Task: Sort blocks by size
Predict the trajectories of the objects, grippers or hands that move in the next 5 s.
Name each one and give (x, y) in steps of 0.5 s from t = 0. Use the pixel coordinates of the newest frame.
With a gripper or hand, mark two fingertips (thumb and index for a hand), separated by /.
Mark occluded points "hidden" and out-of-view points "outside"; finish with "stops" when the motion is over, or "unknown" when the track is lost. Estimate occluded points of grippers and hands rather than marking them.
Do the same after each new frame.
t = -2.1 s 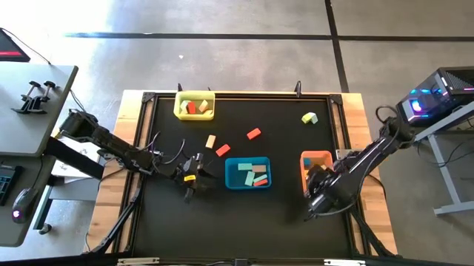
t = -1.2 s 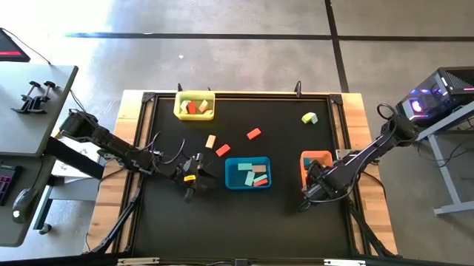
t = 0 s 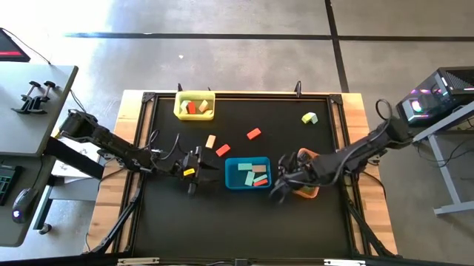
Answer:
orange bin: (307, 174) (321, 182) (324, 185) (328, 188) (329, 186) (329, 181) stops
left gripper: (219, 168)/(218, 180) (219, 168)/(218, 180) (220, 170)/(218, 182) (220, 171)/(218, 183) (220, 170)/(218, 182) (219, 169)/(218, 181) (217, 157)/(218, 170) (218, 125)/(218, 137) (217, 115)/(218, 126) (220, 124)/(218, 135) (224, 133)/(218, 143)
right gripper: (293, 167)/(289, 180) (304, 171)/(301, 184) (311, 185)/(311, 195) (318, 199)/(320, 207) (317, 198)/(317, 207) (312, 188)/(305, 199) (292, 165)/(283, 175) (269, 137)/(262, 147) (254, 122)/(253, 133) (253, 126)/(255, 137) (253, 129)/(257, 140)

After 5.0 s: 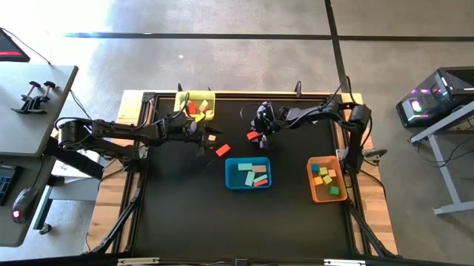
red flat block: (254, 134) (261, 131) (244, 165) (239, 176) hidden (237, 178) stops
left gripper: (224, 133)/(218, 143) (218, 133)/(216, 143) (213, 136)/(212, 149) (211, 149)/(209, 161) (211, 151)/(210, 163) (211, 152)/(210, 164) (212, 150)/(210, 161) (210, 146)/(209, 159) stops
right gripper: (253, 129)/(257, 140) (260, 126)/(263, 137) (245, 160)/(244, 170) (240, 171)/(239, 182) (240, 170)/(237, 184) (248, 167)/(244, 182) (275, 168)/(268, 182) (276, 144)/(270, 152) (285, 129)/(283, 137) (298, 119)/(300, 129) (305, 114)/(310, 125)

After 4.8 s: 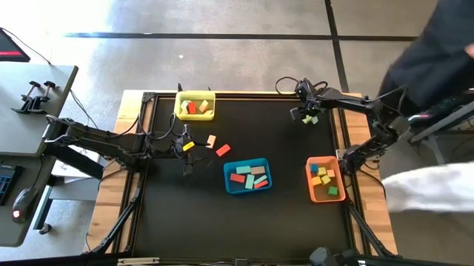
yellow cube: (307, 117) (307, 122) (306, 125) (304, 128) hidden hidden hidden hidden (323, 188) stops
right gripper: (305, 112)/(310, 124) (305, 117)/(310, 127) (304, 121)/(310, 129) (299, 125)/(306, 133) (304, 155)/(308, 163) (315, 182)/(318, 191) (319, 182)/(323, 194) (308, 176)/(310, 192) (286, 156)/(282, 178) (279, 134)/(278, 152) (282, 115)/(284, 130)

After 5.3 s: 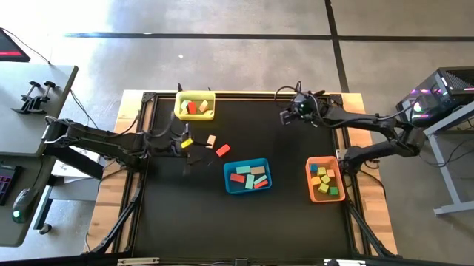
red flat block: (223, 150) (223, 150) (223, 150) (222, 151) (220, 151) (231, 166) (243, 180) stops
mint green block: (313, 120) hidden (313, 120) (313, 120) (313, 120) (313, 120) (313, 120) (313, 120) (312, 121) (305, 122) (298, 123)
left gripper: (211, 145)/(203, 159) (207, 152)/(204, 163) (217, 147)/(218, 157) (218, 147)/(219, 157) (218, 146)/(220, 157) (229, 160)/(229, 170) (236, 167)/(234, 178) (219, 144)/(218, 159) stops
right gripper: (288, 106)/(291, 122) (263, 128)/(269, 139) (261, 144)/(255, 154) (261, 149)/(255, 160) (261, 155)/(255, 167) (269, 144)/(261, 154) (283, 129)/(276, 137) (307, 114)/(313, 126) (308, 116)/(314, 126) (303, 117)/(307, 127) (297, 118)/(301, 127)

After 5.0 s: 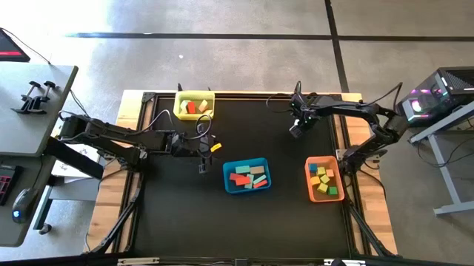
mint green block: (298, 123) (301, 124) (290, 126) (272, 134) (251, 158) (244, 166) (244, 169) (243, 171) (216, 127) hidden hidden
left gripper: (218, 143)/(217, 157) (218, 143)/(217, 158) (218, 145)/(217, 160) (218, 146)/(217, 162) (225, 145)/(221, 166) (240, 154)/(236, 172) (242, 160)/(238, 174) (244, 166)/(241, 177) (214, 123)/(217, 133) (196, 105)/(199, 113) (196, 106)/(199, 114)
right gripper: (297, 118)/(301, 127) (298, 120)/(304, 129) (288, 122)/(292, 131) (272, 129)/(273, 139) (255, 154)/(251, 163) (247, 163)/(244, 171) (246, 165)/(243, 173) (245, 167)/(242, 176) (250, 153)/(244, 164) stops
human hand: outside outside outside outside outside outside outside outside (419, 219)/(412, 224) (406, 100)/(398, 102) (387, 51)/(376, 58)

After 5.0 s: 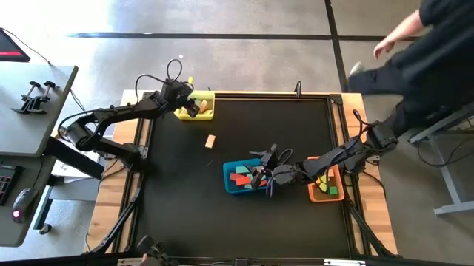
tan flat block: (210, 141) (210, 141) (210, 141) (210, 141) (210, 141) (210, 141) (212, 141) (214, 143) (219, 151) (237, 170) (247, 181)
left gripper: (196, 106)/(199, 114) (196, 104)/(199, 115) (202, 117)/(203, 128) (203, 142)/(203, 154) (202, 150)/(204, 162) (205, 147)/(213, 157) (207, 140)/(217, 146) (209, 139)/(217, 146) (216, 148)/(221, 155) (237, 166)/(236, 174) (248, 174)/(246, 186)
right gripper: (249, 152)/(244, 164) (249, 152)/(244, 164) (249, 153)/(244, 164) (247, 156)/(243, 168) (240, 157)/(237, 169) (228, 143)/(227, 157) (229, 144)/(228, 158) (236, 146)/(234, 160) (256, 148)/(252, 161) (285, 152)/(279, 164) (296, 165)/(290, 178)

